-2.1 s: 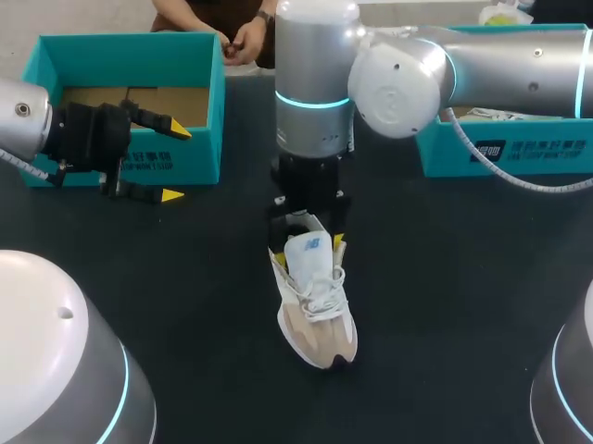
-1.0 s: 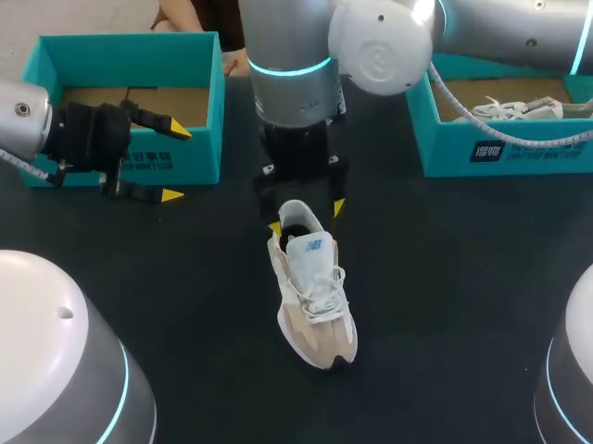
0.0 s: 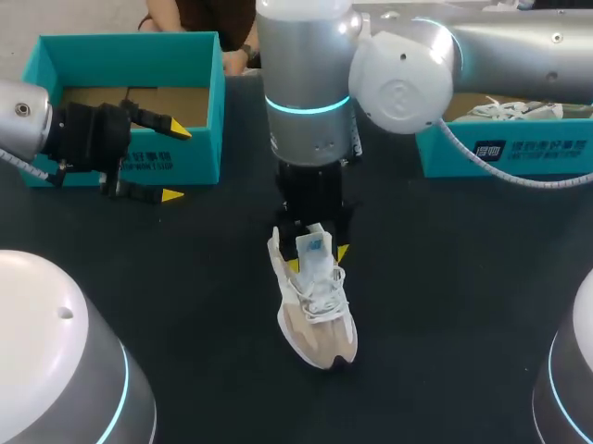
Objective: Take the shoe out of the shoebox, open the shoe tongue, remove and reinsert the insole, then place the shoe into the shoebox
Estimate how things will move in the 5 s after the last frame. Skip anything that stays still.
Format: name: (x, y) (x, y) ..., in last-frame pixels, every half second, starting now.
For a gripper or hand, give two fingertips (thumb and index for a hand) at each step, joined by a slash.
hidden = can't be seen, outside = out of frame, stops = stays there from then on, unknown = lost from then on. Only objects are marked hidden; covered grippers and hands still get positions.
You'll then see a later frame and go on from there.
robot's right gripper: (298, 274)/(332, 264) (308, 265)/(327, 259) (302, 266)/(327, 258) (302, 257)/(324, 249) (302, 255)/(324, 247) (303, 251)/(317, 247) (300, 248)/(313, 244) (300, 240)/(328, 216) (289, 240)/(312, 203) (294, 224)/(300, 183) (294, 226)/(293, 188)

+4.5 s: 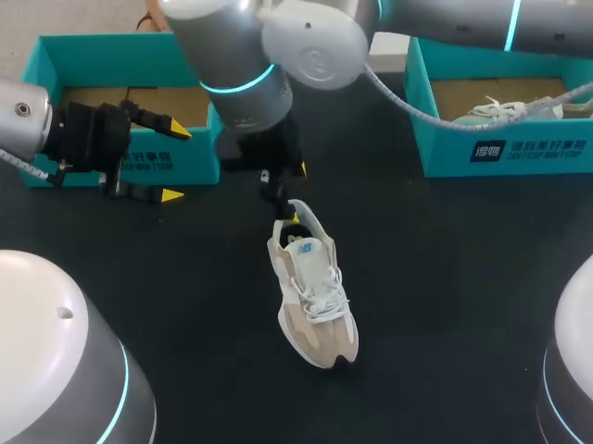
beige and white sneaker: (313, 288) (313, 286) (314, 282) (320, 270) (346, 216) (366, 196) (428, 165) (504, 137) (543, 121) (572, 98) (591, 75)
robot's right gripper: (294, 224)/(300, 183) (294, 226)/(293, 188) (297, 221)/(297, 210) (316, 205)/(317, 202) (339, 134)/(339, 129) (355, 114)/(355, 109) (408, 86)/(409, 81) (493, 57)/(492, 52) (510, 56)/(509, 51) (553, 33)/(552, 29) (588, 9)/(586, 5)

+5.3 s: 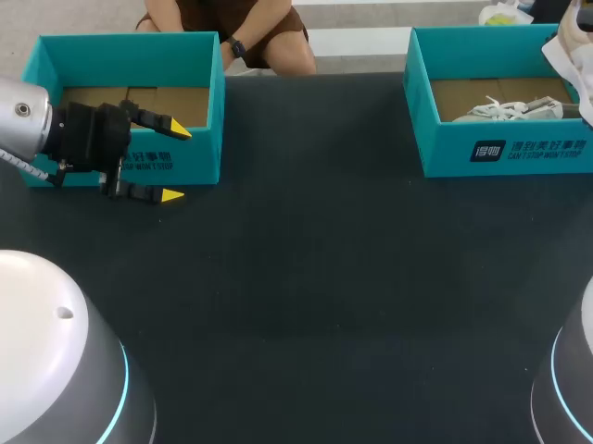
beige and white sneaker: (591, 72) (591, 49) (574, 33) (551, 30) (527, 30) (512, 18) (504, 10) (506, 18) (513, 36) (515, 44) (513, 54)
human hand on the right: (208, 65)/(210, 78) (208, 65)/(210, 78) (197, 40)/(198, 55) outside outside outside outside outside outside outside outside
robot's right gripper: (586, 8)/(585, 4) outside outside outside outside outside outside outside (591, 23)/outside (590, 29)/outside (583, 38)/(588, 37)

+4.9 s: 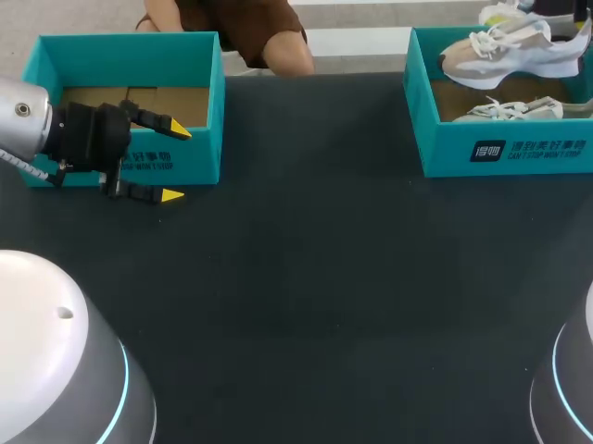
beige and white sneaker: (515, 52) (503, 64) (499, 75) (496, 84) (497, 88) (498, 90) (498, 90) (502, 88) stops
robot's right gripper: (585, 36)/(590, 35) (571, 49)/(575, 48) (562, 66)/(566, 65) (554, 76)/(558, 75) (556, 81)/(564, 80) (554, 76)/(573, 75) (553, 74)/(564, 74) (564, 74)/(567, 74) (564, 74)/(569, 74) (540, 58)/(577, 56) (526, 41)/(570, 40)

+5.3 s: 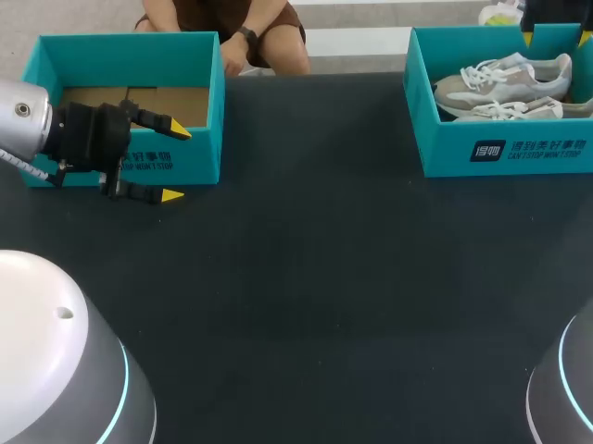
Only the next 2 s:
robot's left gripper: (188, 144)/(182, 196) (182, 119)/(186, 166) (152, 107)/(174, 142) (141, 115)/(180, 138) (112, 113)/(164, 121)
robot's right gripper: (529, 49)/(574, 48) (522, 60)/(567, 61) (510, 70)/(556, 70) (511, 69)/(558, 69) (508, 80)/(555, 84)

